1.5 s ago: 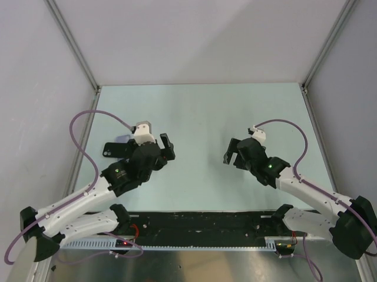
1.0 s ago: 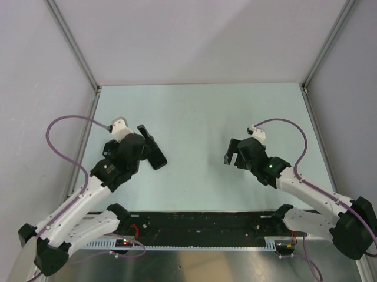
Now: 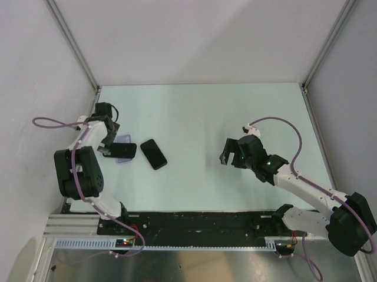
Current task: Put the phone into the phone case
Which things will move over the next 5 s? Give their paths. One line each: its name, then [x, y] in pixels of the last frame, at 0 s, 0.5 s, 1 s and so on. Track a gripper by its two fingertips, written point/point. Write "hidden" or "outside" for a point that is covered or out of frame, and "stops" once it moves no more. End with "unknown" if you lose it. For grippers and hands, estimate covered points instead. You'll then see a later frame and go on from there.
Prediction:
black phone case: [120, 150] [120, 150] [120, 150] [121, 150] [128, 151] [145, 155] [160, 157] hidden hidden hidden [216, 156]
robot's left gripper: [105, 151]/[112, 134] [106, 157]/[112, 140] [104, 157]/[110, 141] [107, 156]/[111, 143] [105, 152]/[110, 138] [126, 147]/[135, 134] [150, 149]/[162, 138] [158, 148]/[172, 135] [149, 141]/[162, 127] [149, 142]/[162, 128] [140, 147]/[156, 134]
robot's right gripper: [221, 157]/[240, 160] [221, 156]/[239, 160] [221, 157]/[238, 160] [221, 157]/[238, 160] [218, 156]/[235, 159] [188, 152]/[202, 151] [168, 159]/[181, 155] [177, 157]/[178, 156] [213, 146]/[215, 146] [210, 162]/[220, 154] [204, 150]/[222, 145]

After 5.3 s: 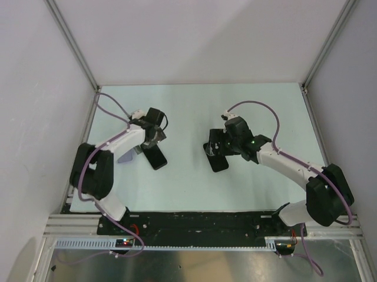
black phone: [154, 154] [154, 154] [154, 154] [154, 154] [154, 154] [157, 156] [160, 157] [161, 158] [161, 158] [164, 157] [191, 152]
robot's left gripper: [141, 150]/[158, 140] [143, 152]/[160, 143] [143, 155]/[160, 146] [143, 155]/[160, 146] [145, 153]/[158, 146] [149, 156]/[162, 148] [153, 157]/[165, 149] [154, 158]/[165, 149] [154, 158]/[165, 149] [152, 155]/[166, 145] [154, 125]/[170, 117]
robot's right gripper: [206, 151]/[223, 151] [202, 151]/[218, 150] [202, 151]/[217, 151] [202, 153]/[218, 153] [201, 153]/[216, 153] [181, 160]/[195, 160] [169, 165]/[180, 166] [166, 163]/[172, 164] [163, 163]/[166, 164] [164, 160]/[164, 161] [190, 154]/[190, 154]

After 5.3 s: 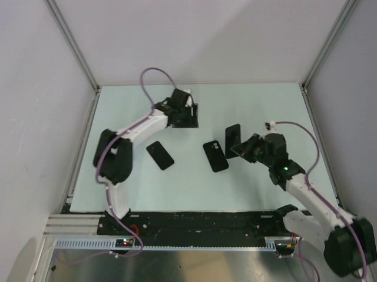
black phone case: [216, 156] [216, 156] [215, 156] [209, 160] [196, 170] stops
black phone: [233, 141] [245, 152] [238, 156] [226, 157] [207, 167] [200, 169] [197, 170] stops
robot's left gripper: [185, 127]/[198, 126] [200, 137]/[211, 141] [204, 143]/[210, 146] [192, 154]/[192, 154] [181, 164]/[181, 164] [179, 167]/[179, 167] stops
robot's right gripper: [232, 148]/[232, 149] [244, 160]/[245, 160] [240, 162]/[240, 163] [227, 163]/[227, 163] [210, 172]/[211, 172] [202, 174]/[202, 175] [200, 172]/[200, 173] [200, 174]/[201, 174] [201, 174]/[201, 174] [201, 174]/[201, 174] [200, 172]/[205, 176]

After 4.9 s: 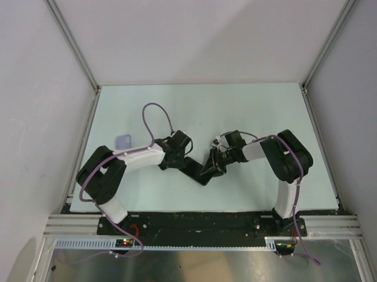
robot's left gripper: [179, 167]/[179, 167] [180, 169]/[180, 169] [179, 173]/[179, 173] [180, 174]/[180, 174] [179, 178]/[179, 178] [177, 179]/[179, 178] [174, 175]/[180, 173] [178, 175]/[185, 175] [177, 178]/[184, 178] [179, 179]/[185, 179] [181, 179]/[186, 178]
robot's right gripper: [201, 174]/[204, 177] [202, 171]/[209, 176] [205, 169]/[213, 174] [209, 164]/[219, 170] [217, 163]/[229, 169] [213, 173]/[226, 177] [210, 178]/[221, 180] [210, 180]/[219, 182] stops

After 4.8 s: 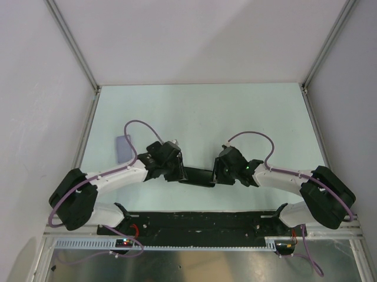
robot's left gripper: [181, 179]/[187, 178] [180, 180]/[185, 178] [181, 179]/[184, 178] [183, 175]/[184, 175] [184, 170]/[185, 170] [184, 169]/[185, 169] [184, 169]/[184, 169] [184, 170]/[184, 170] [181, 174]/[185, 173] [177, 180]/[179, 180] [178, 181]/[180, 181]

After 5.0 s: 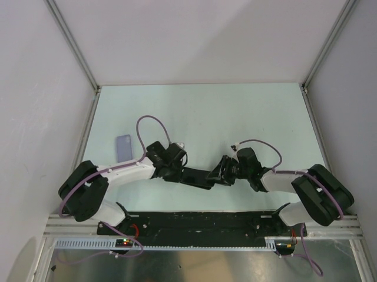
robot's left gripper: [178, 181]/[180, 181] [178, 181]/[180, 181] [176, 171]/[177, 171] [177, 174]/[177, 174] [177, 174]/[177, 174] [180, 175]/[180, 175] stops
robot's right gripper: [206, 177]/[211, 180] [204, 178]/[205, 179] [202, 177]/[202, 177] [201, 177]/[201, 177] [200, 176]/[200, 177] [206, 175]/[214, 179] [216, 178]/[223, 180] [215, 180]/[216, 180] [215, 181]/[215, 181] [215, 182]/[215, 182] [215, 178]/[217, 178]

